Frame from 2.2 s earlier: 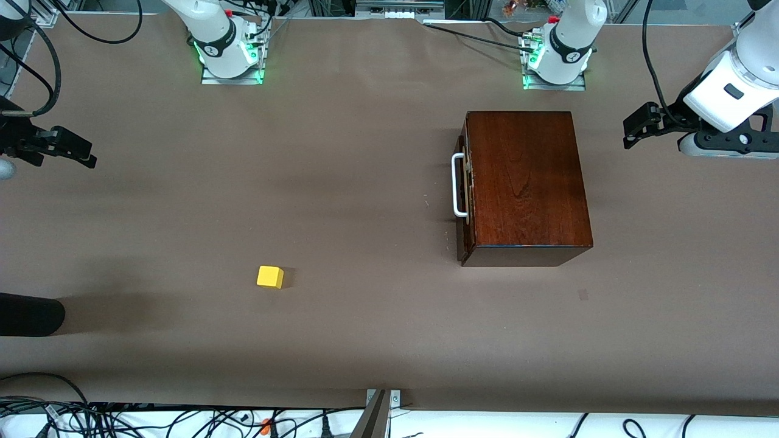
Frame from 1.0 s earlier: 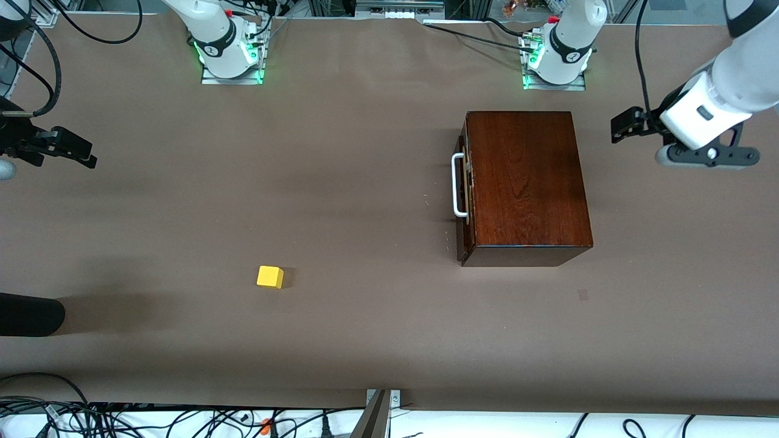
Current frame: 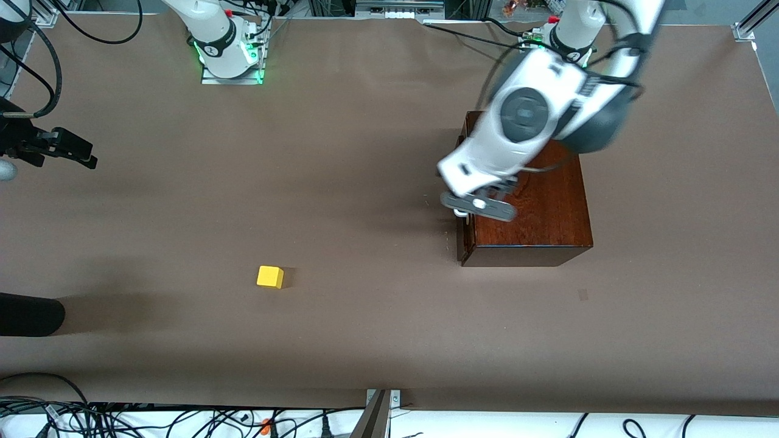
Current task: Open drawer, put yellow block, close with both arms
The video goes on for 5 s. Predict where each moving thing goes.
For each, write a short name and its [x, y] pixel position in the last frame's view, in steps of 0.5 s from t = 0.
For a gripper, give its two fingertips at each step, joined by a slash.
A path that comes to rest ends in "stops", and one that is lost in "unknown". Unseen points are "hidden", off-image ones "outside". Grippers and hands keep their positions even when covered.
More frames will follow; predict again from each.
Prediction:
wooden drawer with white handle: [515, 185] [515, 185] [515, 185] [515, 185] [515, 185] [514, 185] [511, 185] [508, 185] [494, 185] [487, 185] [484, 185]
robot's left gripper: [450, 180]/[489, 189] [433, 179]/[470, 188] [428, 182]/[462, 187] [431, 188]/[465, 194] [427, 186]/[460, 190] [426, 186]/[459, 191] [419, 191]/[452, 194] [416, 193]/[449, 194] [398, 190]/[432, 193] [390, 190]/[423, 193] [389, 191]/[423, 193]

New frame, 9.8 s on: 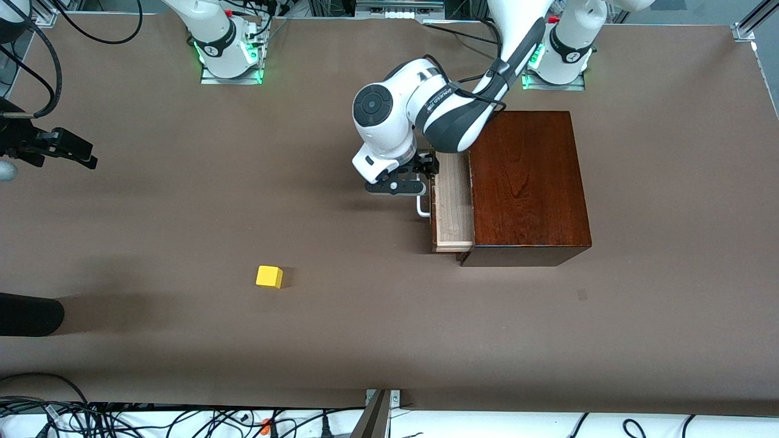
yellow block: [270, 277] [270, 277] [270, 277] [270, 277] [271, 277] [271, 277] [271, 276] [275, 266] [315, 217] [356, 168] [396, 135]
robot's left gripper: [392, 175]/[427, 175] [398, 171]/[436, 170] [457, 168]/[503, 165] [567, 167]/[616, 171] [617, 168]/[667, 171] [636, 145]/[685, 146] stops
robot's right gripper: [45, 162]/[93, 165] [45, 162]/[93, 165] [118, 180]/[162, 182] [187, 221]/[228, 229] [224, 263]/[260, 272] [243, 278]/[275, 287] [255, 282]/[280, 289] [256, 275]/[275, 279] [226, 232]/[250, 235] [289, 162]/[308, 177] [392, 129]/[400, 150]

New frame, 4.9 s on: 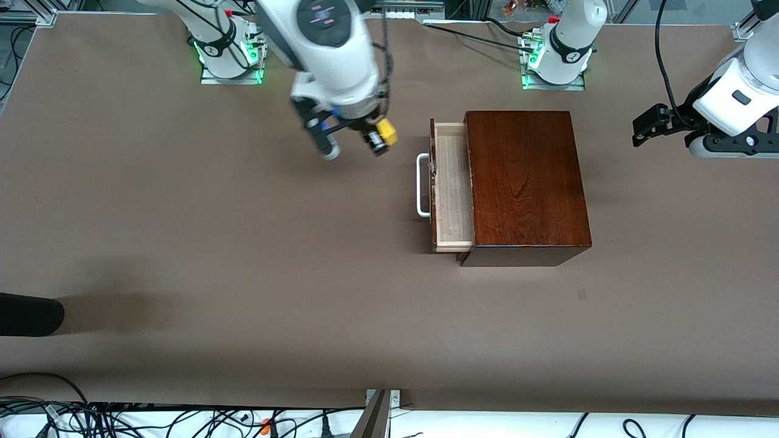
yellow block: [385, 133] [425, 142] [452, 152] [454, 162] stops
robot's right gripper: [369, 130]/[380, 150] [425, 137]/[427, 158] [445, 145]/[444, 164] [444, 156]/[443, 175] [447, 151]/[445, 181] [424, 136]/[423, 173] [308, 135]/[335, 169] [184, 146]/[226, 164] [94, 157]/[141, 161] [56, 153]/[104, 155] [58, 153]/[105, 155]

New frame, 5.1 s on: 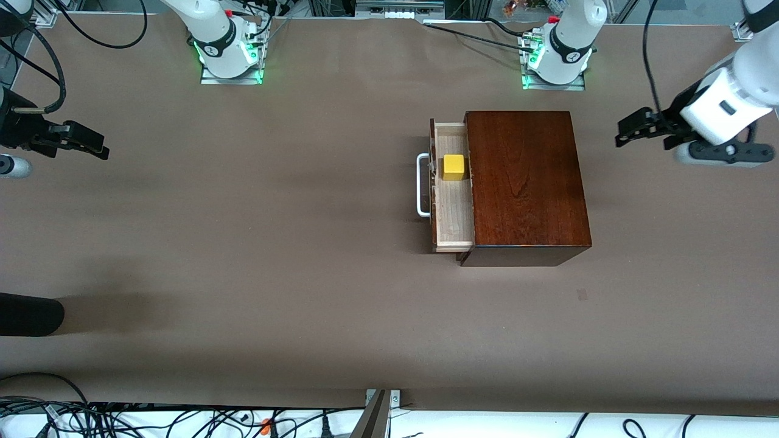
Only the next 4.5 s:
wooden drawer with white handle: [481, 185] [481, 185] [481, 185] [481, 185] [482, 185] [492, 185] [512, 185] stops
robot's left gripper: [617, 142]/[661, 145] [518, 135]/[558, 150] [454, 158]/[478, 190] [401, 172]/[410, 207] [404, 177]/[404, 210] [425, 176]/[424, 210] [446, 180]/[447, 214] [447, 179]/[450, 214] [449, 144]/[477, 173] [543, 160]/[587, 180]

